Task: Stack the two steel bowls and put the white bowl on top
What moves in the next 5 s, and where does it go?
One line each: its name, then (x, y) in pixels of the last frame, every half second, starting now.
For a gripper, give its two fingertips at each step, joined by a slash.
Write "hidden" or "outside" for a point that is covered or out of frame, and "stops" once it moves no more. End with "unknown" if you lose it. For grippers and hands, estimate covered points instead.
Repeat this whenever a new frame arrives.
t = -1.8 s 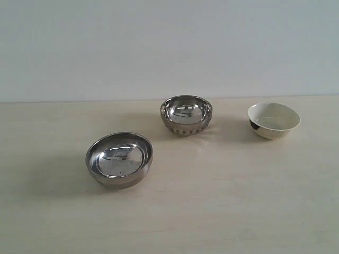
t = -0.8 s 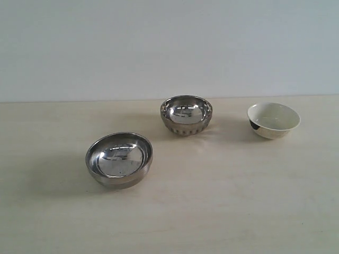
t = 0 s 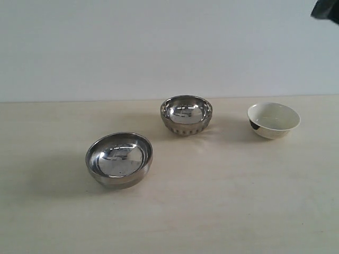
smooth steel bowl: (119, 160) (119, 160) (119, 160) (119, 160) (119, 160) (120, 162) (112, 150) (150, 146) (184, 163) (192, 168) (188, 167)
robot's right gripper: (316, 10)/outside (202, 104)/(248, 118) (129, 161)/(176, 162) (119, 155)/(163, 161) (123, 159)/(165, 165) (136, 167)/(159, 172) (144, 168)/(145, 168) (174, 141)/(175, 141) (223, 161)/(223, 161) (217, 161)/(217, 161) (214, 166)/(215, 166)

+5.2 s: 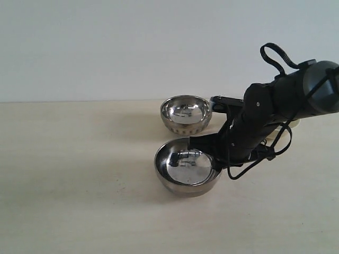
dimpled steel bowl: (186, 115) (186, 115) (186, 115) (186, 115) (186, 115) (185, 108) (182, 99) (193, 94) (208, 137) (190, 146) (187, 146)
robot's right gripper: (214, 166)/(215, 166) (199, 160)/(229, 163) (190, 105)/(220, 110) (202, 103)/(228, 109) (194, 112)/(218, 117) (201, 120)/(205, 121) (202, 101)/(203, 101) (213, 84)/(214, 84) (234, 139)/(235, 139) (214, 150)/(216, 150) (209, 138)/(210, 138)

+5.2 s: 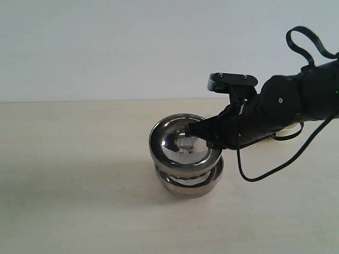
dimpled steel bowl: (185, 146) (186, 150) (186, 156) (187, 158) (188, 161) stops
robot's right gripper: (209, 143)/(210, 143) (209, 148)/(210, 148) (209, 151)/(210, 151) (202, 150)/(215, 149) (197, 142)/(217, 140) (208, 128)/(208, 128) (209, 138)/(209, 138) (208, 132)/(208, 132) (205, 133)/(205, 133) (205, 135)/(205, 135) (201, 129)/(201, 129)

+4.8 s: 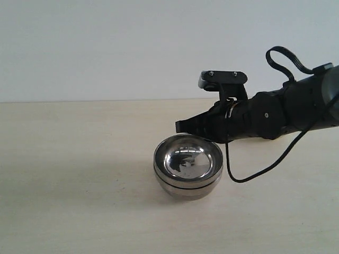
white ceramic bowl: hidden hidden hidden (274, 121) (274, 121) (274, 120) (275, 119) (274, 116) (265, 91) (209, 108) (189, 137)
robot's right gripper: (199, 130)/(200, 130) (242, 107)/(242, 107) (307, 94)/(307, 94) (315, 104)/(331, 107) (294, 115)/(318, 119) (281, 119)/(304, 124) (280, 126)/(302, 131) (292, 122)/(293, 122) (295, 87)/(295, 87) (226, 105)/(226, 105) (208, 130)/(208, 130)

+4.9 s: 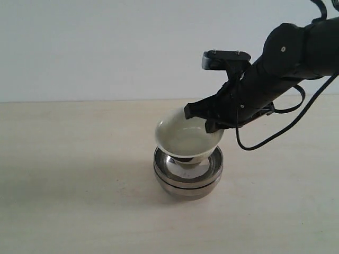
smooth steel bowl: (188, 170) (188, 170) (188, 170) (188, 170) (188, 170) (189, 170) (194, 166) stops
dimpled steel bowl: (188, 163) (188, 163) (188, 163) (188, 163) (188, 163) (189, 162) (194, 159) stops
white ceramic bowl: (189, 135) (189, 143) (188, 142) (187, 146) (186, 151) (187, 155) (192, 153) (192, 153) (192, 152) (193, 155) (194, 156)
robot's right gripper: (207, 128)/(208, 128) (207, 137)/(208, 137) (206, 136)/(206, 135) (205, 137)/(206, 137) (204, 145)/(205, 145) (204, 149)/(204, 149) (195, 144)/(212, 144) (194, 137)/(211, 136) (194, 131)/(211, 131) (192, 120)/(208, 119) (168, 128)/(168, 128)

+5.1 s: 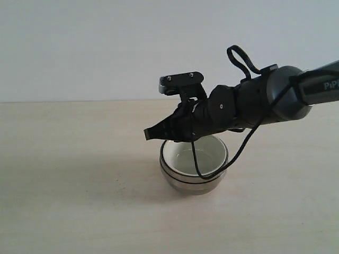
robot's right gripper: (168, 131)/(168, 131) (167, 116)/(167, 116) (190, 113)/(190, 113) (221, 138)/(221, 138) (201, 121)/(201, 121) (186, 131)/(186, 131) (193, 93)/(193, 93) (292, 49)/(292, 49) outside outside outside

